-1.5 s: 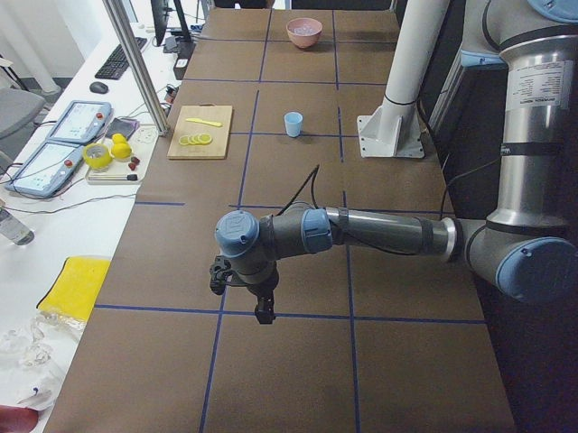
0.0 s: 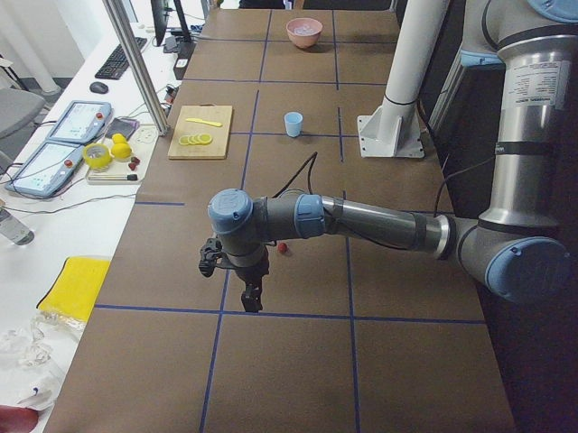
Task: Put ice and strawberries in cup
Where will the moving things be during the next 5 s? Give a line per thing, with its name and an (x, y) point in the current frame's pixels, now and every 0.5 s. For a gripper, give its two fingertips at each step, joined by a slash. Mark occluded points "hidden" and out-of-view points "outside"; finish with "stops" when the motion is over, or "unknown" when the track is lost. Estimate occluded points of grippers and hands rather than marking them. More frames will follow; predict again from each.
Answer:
robot's right gripper: (295, 6)/outside (295, 7)/(295, 1) (296, 15)/(296, 8) (305, 21)/(305, 14) (312, 25)/(312, 18) (315, 30)/(315, 24) (316, 32)/(315, 26) (317, 34)/(316, 28) stops

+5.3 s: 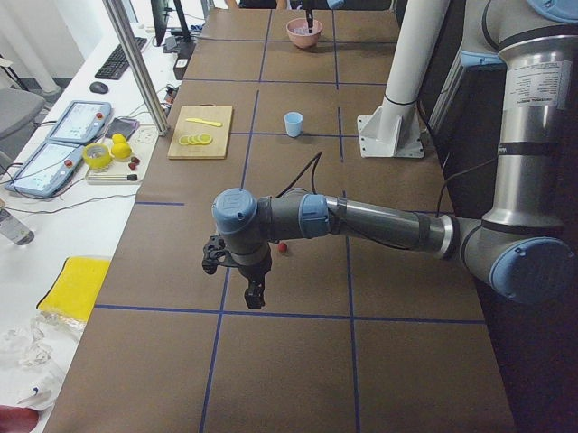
clear ice cube: hidden (310, 32) (309, 28) (308, 21) (302, 38) (295, 56) (288, 75) (288, 98) (290, 118) (293, 115) hidden
robot's right gripper: (316, 36)/(315, 32) (316, 36)/(315, 32) (315, 34)/(315, 32) (314, 24)/(313, 23) (301, 24)/(301, 23) (293, 49)/(293, 47) (293, 78)/(294, 76) (294, 108)/(295, 105) (296, 123)/(296, 120) (300, 118)/(300, 115) (301, 117)/(301, 114)

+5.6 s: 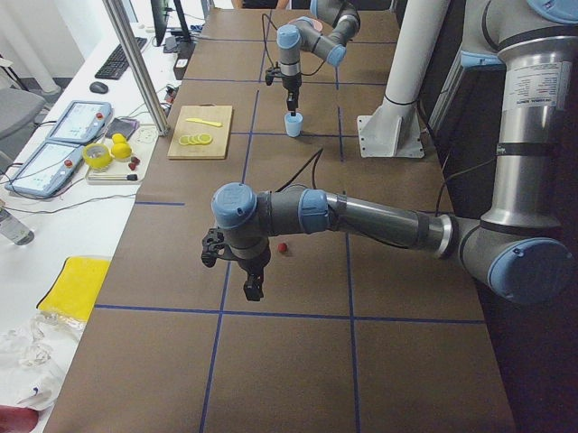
robot's left gripper: (260, 295)/(266, 263) (259, 295)/(265, 263) (258, 293)/(264, 261) (259, 288)/(266, 256) (261, 278)/(268, 247) (264, 278)/(271, 247) (264, 275)/(271, 244) stops
robot's right gripper: (300, 119)/(301, 113) (298, 116)/(301, 108) (292, 88)/(295, 78) (299, 66)/(299, 56) (304, 49)/(302, 39) (307, 33)/(303, 24) (309, 25)/(304, 16) (311, 24)/(305, 15) (311, 26)/(305, 19) (311, 28)/(305, 22) (311, 29)/(306, 23)

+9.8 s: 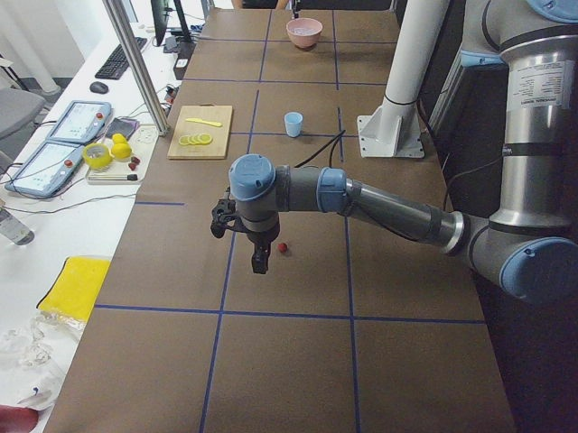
robot's right gripper: (302, 22)/(301, 21) (294, 44)/(294, 43) (297, 76)/(297, 74) (296, 97)/(296, 94) (296, 109)/(296, 107) (298, 115)/(298, 112) (298, 116)/(298, 112) (298, 117)/(299, 108) (293, 98)/(294, 88) (293, 66)/(293, 55) (296, 43)/(295, 34)

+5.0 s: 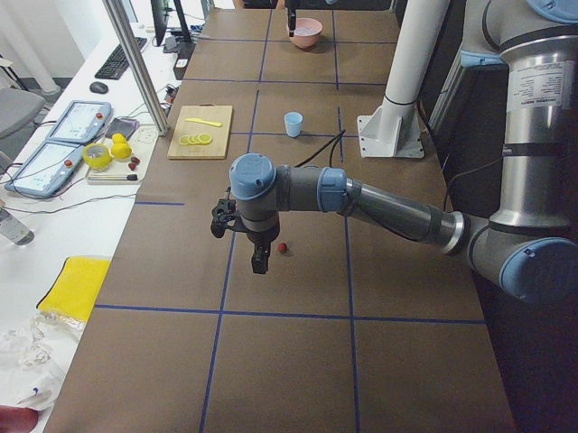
robot's right gripper: (296, 42)/(295, 32) (301, 24)/(298, 16) (303, 24)/(299, 16) (302, 27)/(299, 20) (306, 33)/(303, 25) (308, 35)/(305, 28) (308, 37)/(306, 30) (308, 37)/(306, 31) (308, 36)/(307, 34) (309, 31)/(308, 29) (304, 22)/(303, 20)

